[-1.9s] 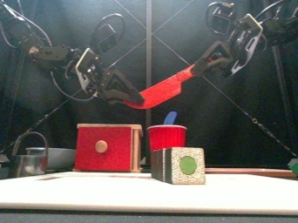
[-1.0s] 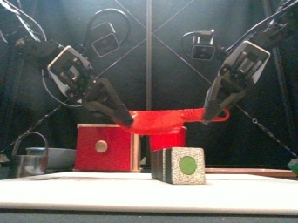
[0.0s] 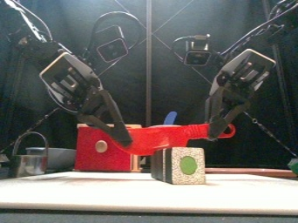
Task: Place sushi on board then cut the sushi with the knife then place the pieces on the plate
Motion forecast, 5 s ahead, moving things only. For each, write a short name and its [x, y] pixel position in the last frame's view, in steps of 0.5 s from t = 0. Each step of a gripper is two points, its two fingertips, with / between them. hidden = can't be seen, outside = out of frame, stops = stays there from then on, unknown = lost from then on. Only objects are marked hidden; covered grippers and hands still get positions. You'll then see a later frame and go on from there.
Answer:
red plastic knife: [168, 137] [166, 151] [164, 152] [164, 145] [163, 137] [165, 133] [169, 132] [171, 134] [172, 134] [172, 135] [171, 143]
toy sushi roll: [178, 165] [173, 165] stops
robot's left gripper: [121, 123]/[117, 121] [121, 138]/[118, 137] [120, 151]/[117, 150] [119, 142]/[116, 141] [122, 120]/[118, 119] [125, 113]/[121, 111] [131, 112]/[127, 110] [133, 114]/[129, 112] [135, 112]/[131, 110] [134, 111]/[130, 109] [131, 127]/[127, 126]
robot's right gripper: [205, 125]/[203, 127] [204, 142]/[202, 143] [201, 152]/[199, 152] [195, 143]/[194, 144] [192, 119]/[190, 120] [195, 116]/[193, 117] [201, 115]/[199, 117] [204, 119]/[202, 121] [204, 119]/[202, 121] [204, 120]/[202, 121] [203, 125]/[201, 126]

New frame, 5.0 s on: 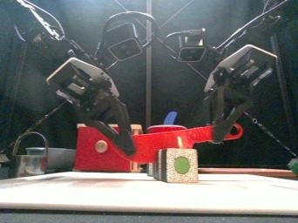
red plastic knife: [171, 143] [172, 142] [172, 134] [173, 115] [175, 125] [178, 133] [180, 141] [185, 161] [184, 125] [186, 80] [203, 84]
robot's left gripper: [131, 127]/[127, 126] [131, 141]/[126, 140] [134, 111]/[130, 109] [133, 92]/[128, 89] [131, 103]/[125, 100] [131, 106]/[126, 104] [135, 116]/[130, 114] [136, 133]/[131, 131] [141, 92]/[136, 88] [151, 51]/[145, 37] [139, 54]/[130, 32]
robot's right gripper: [203, 124]/[201, 125] [204, 147]/[202, 148] [199, 110]/[197, 112] [208, 98]/[205, 101] [211, 109]/[208, 111] [212, 113]/[208, 115] [217, 127]/[213, 128] [219, 147]/[216, 148] [217, 113]/[213, 116] [209, 94]/[207, 97] [212, 90]/[210, 93]

